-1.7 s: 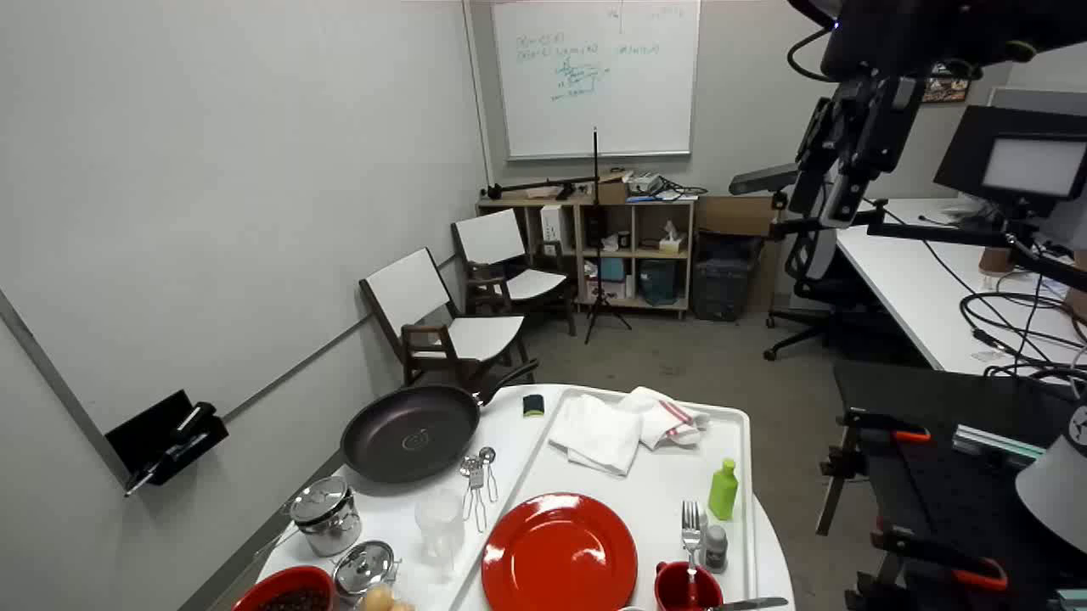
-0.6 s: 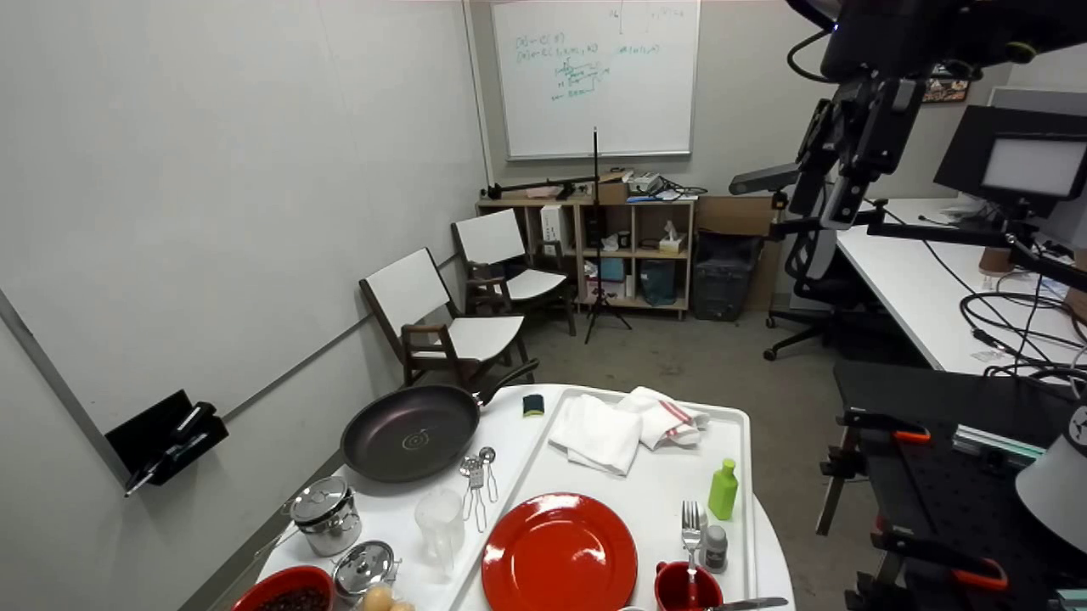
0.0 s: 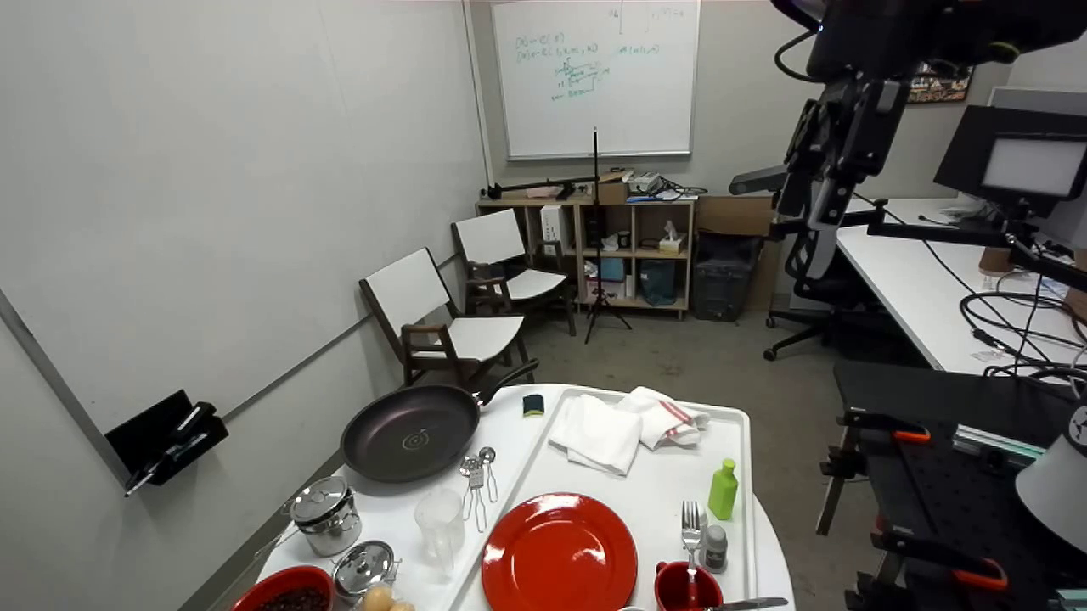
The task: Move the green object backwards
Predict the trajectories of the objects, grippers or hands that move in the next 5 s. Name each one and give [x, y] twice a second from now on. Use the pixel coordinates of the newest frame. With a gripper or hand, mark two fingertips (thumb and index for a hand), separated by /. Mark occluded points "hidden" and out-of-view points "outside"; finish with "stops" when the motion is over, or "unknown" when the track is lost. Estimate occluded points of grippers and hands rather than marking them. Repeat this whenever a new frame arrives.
gripper: [783, 213]/[812, 229] [731, 248]/[750, 274] [678, 297]/[686, 332] [644, 333]/[654, 379] [633, 376]/[637, 426] [643, 383]/[646, 433] [663, 383]/[665, 431] [682, 370]/[677, 411] [699, 378]/[695, 416] stops

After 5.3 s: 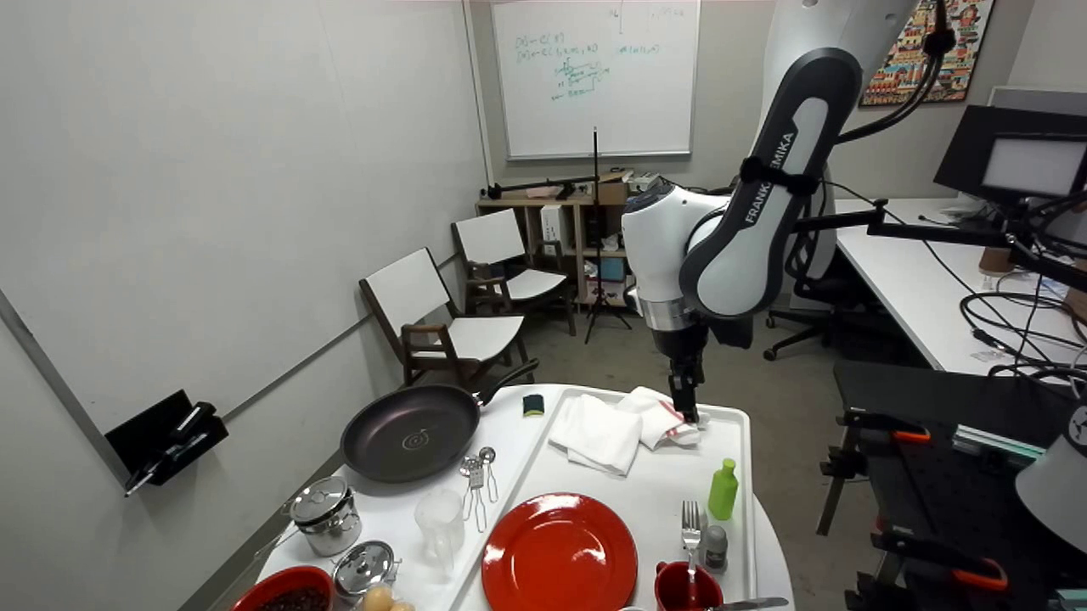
gripper: [696, 382]/[690, 419] [697, 383]/[692, 421] [707, 396]/[703, 435] [706, 412]/[699, 449] [731, 431]/[722, 466] [735, 439]/[720, 469] [728, 454]/[712, 483] [729, 455]/[708, 483] [730, 463]/[708, 490] [729, 474]/[709, 498] [722, 486]/[714, 496]

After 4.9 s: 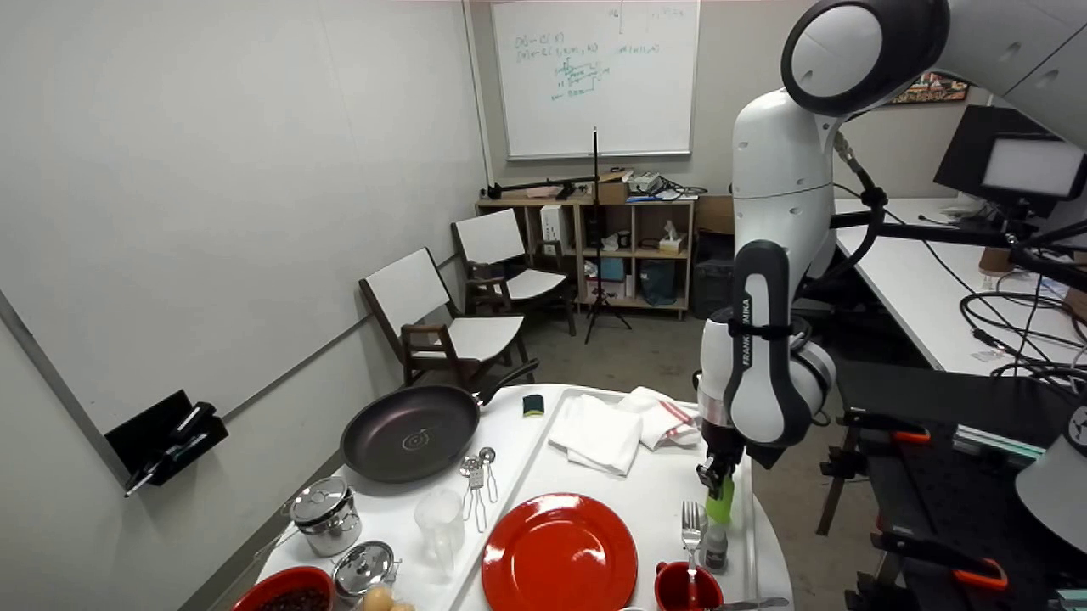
green bottle: [720, 494] [717, 493] [703, 479] [674, 439] [639, 402] [608, 380] [580, 371] [554, 368] [537, 387] [533, 415] [534, 430]
human hand: outside outside outside outside outside [956, 197]/[942, 214] [923, 224]/[913, 240] [903, 253]/[894, 268] [912, 277]/[901, 292] [933, 288]/[921, 304] [954, 292]/[939, 307]
gripper: [722, 486]/[713, 496] [719, 485]/[711, 495] [704, 474]/[697, 483] [676, 434]/[668, 443] [643, 398]/[635, 406] [612, 374]/[603, 382] [584, 359]/[575, 367] [557, 360]/[547, 368] [541, 380]/[531, 389] [538, 410]/[528, 420] [541, 426]/[533, 436]

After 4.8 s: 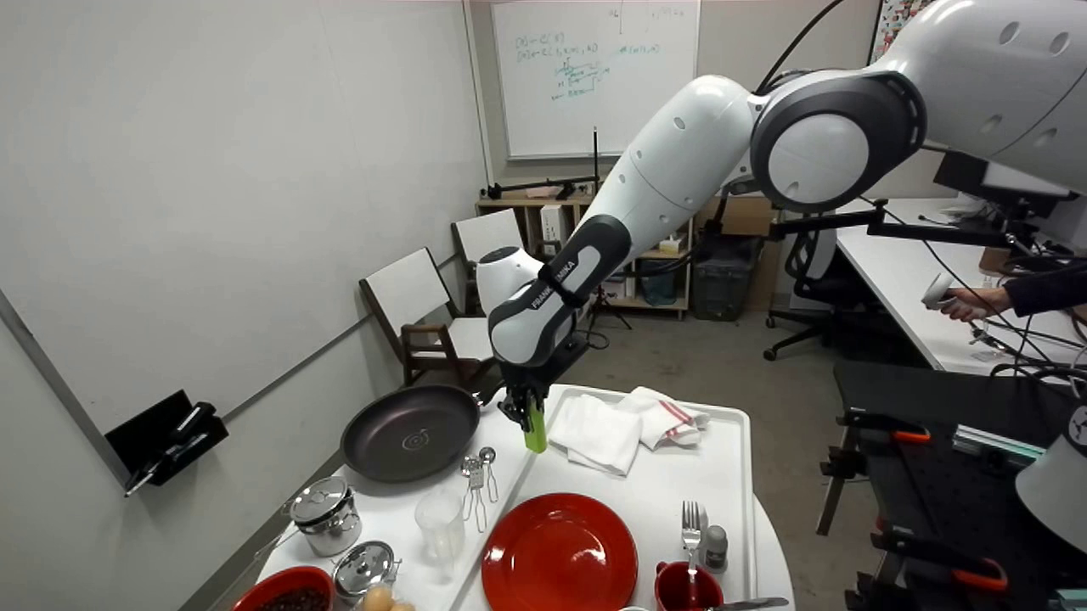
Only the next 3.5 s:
green bottle: [533, 426] [535, 435] [536, 444] [537, 451] [538, 452] [538, 458] stops
human hand: [949, 292]/[936, 307] [960, 293]/[944, 308] [971, 293]/[953, 308] [981, 294]/[960, 309] [982, 294]/[961, 310] [981, 294]/[958, 311] [981, 292]/[953, 310] [983, 289]/[946, 309]
gripper: [539, 419]/[530, 429] [542, 436]/[533, 445] [540, 444]/[533, 454] [542, 445]/[534, 454] [542, 446]/[535, 455] [548, 443]/[534, 460] [552, 435]/[530, 462] [552, 434]/[530, 462]

